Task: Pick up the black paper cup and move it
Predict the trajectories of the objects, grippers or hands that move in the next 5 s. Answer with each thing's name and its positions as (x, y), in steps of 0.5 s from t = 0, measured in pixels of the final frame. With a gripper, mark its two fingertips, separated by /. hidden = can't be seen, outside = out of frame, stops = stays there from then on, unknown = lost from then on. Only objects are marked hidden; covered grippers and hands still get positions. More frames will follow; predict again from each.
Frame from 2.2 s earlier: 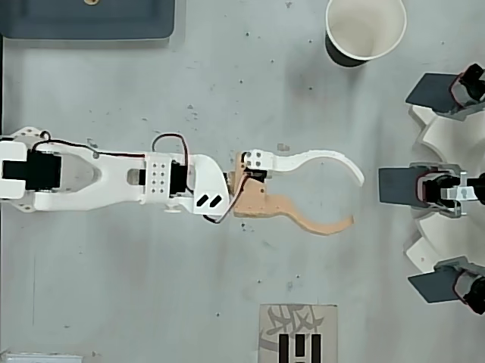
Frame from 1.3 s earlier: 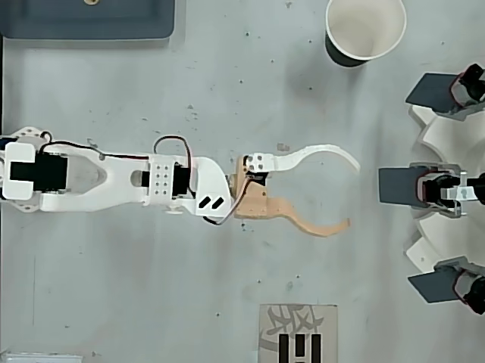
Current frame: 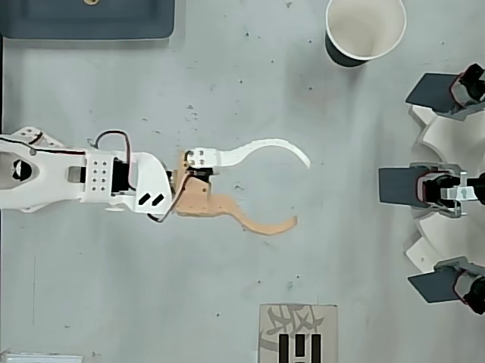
gripper: (276, 194)/(277, 176) (246, 192)/(248, 172) (233, 170)/(233, 142) (228, 149)/(224, 116) (236, 121)/(227, 79) (258, 96)/(244, 47) (295, 61)/(276, 13) (330, 49)/(310, 1) (361, 56)/(343, 6) (375, 52)/(358, 4) (379, 46)/outside

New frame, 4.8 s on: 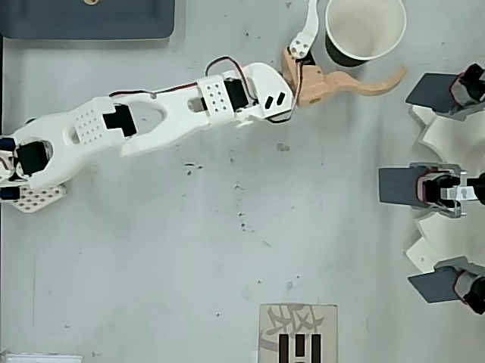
black paper cup with white inside: (365, 25) (365, 25) (365, 25) (365, 25) (365, 25) (367, 28) (368, 38) (351, 48) (322, 56) (295, 76) (268, 98)
gripper: (378, 54)/(360, 6) (377, 43)/outside (371, 33)/outside (373, 33)/(358, 0) (373, 33)/(363, 8) (373, 33)/(367, 19) (375, 43)/(371, 32) (357, 54)/(353, 44) (326, 63)/(323, 52) (295, 85)/(292, 74) (273, 109)/(270, 98)

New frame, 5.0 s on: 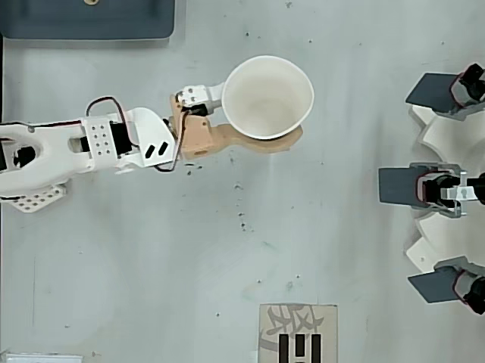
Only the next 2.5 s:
black paper cup with white inside: (268, 98) (267, 126) (267, 154) (277, 172) (300, 185) (318, 187)
gripper: (273, 109)/(270, 98) (264, 133)/(262, 122) (266, 168)/(266, 157) (280, 183)/(280, 171) (301, 195)/(302, 184) (318, 196)/(319, 185)

